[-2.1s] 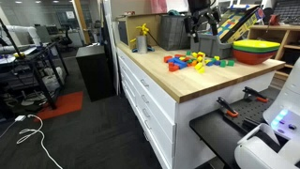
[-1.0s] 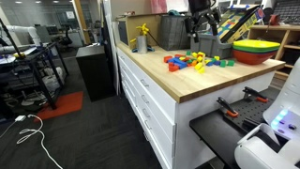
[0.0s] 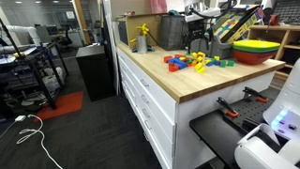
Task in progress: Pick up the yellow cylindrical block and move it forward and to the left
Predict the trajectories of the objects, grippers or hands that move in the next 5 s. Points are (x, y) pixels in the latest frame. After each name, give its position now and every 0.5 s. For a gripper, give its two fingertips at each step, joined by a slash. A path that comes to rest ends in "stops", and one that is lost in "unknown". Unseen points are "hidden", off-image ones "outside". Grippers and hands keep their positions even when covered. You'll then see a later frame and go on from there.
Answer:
yellow cylindrical block: (199, 66) (199, 66) (199, 66) (199, 66) (199, 66) (198, 66) (197, 65) (195, 66) (194, 63) (196, 53) (195, 38)
gripper: (206, 50)/(190, 53) (205, 51)/(189, 54) (205, 53)/(189, 57) (200, 66)/(185, 66) (208, 64)/(193, 63) (208, 63)/(194, 61) (203, 66)/(192, 64) (198, 67)/(194, 66) (197, 66)/(192, 65) (199, 55)/(194, 54) (199, 40)/(193, 39)

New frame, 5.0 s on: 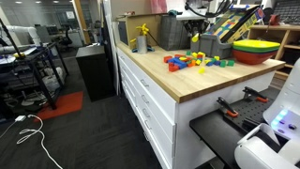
yellow cylindrical block: (195, 38) (196, 31) (197, 31) (202, 33) (201, 33) (201, 33) (204, 34) (202, 38) (203, 43) (203, 49) (201, 50)
gripper: (199, 40)/(193, 39) (200, 32)/(195, 32) (201, 32)/(196, 32) (204, 34)/(199, 34) (204, 34)/(199, 34) (204, 34)/(199, 34) (207, 35)/(203, 35) (204, 38)/(200, 37) (206, 45)/(201, 45) (207, 50)/(203, 50) (205, 51)/(201, 51)

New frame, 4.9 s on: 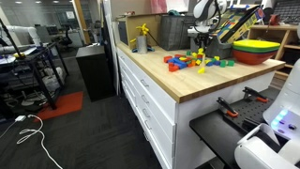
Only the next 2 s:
gripper: (204, 51)/(200, 51) (207, 52)/(203, 52) (208, 52)/(201, 52) (207, 42)/(195, 43) (195, 30)/(182, 30)

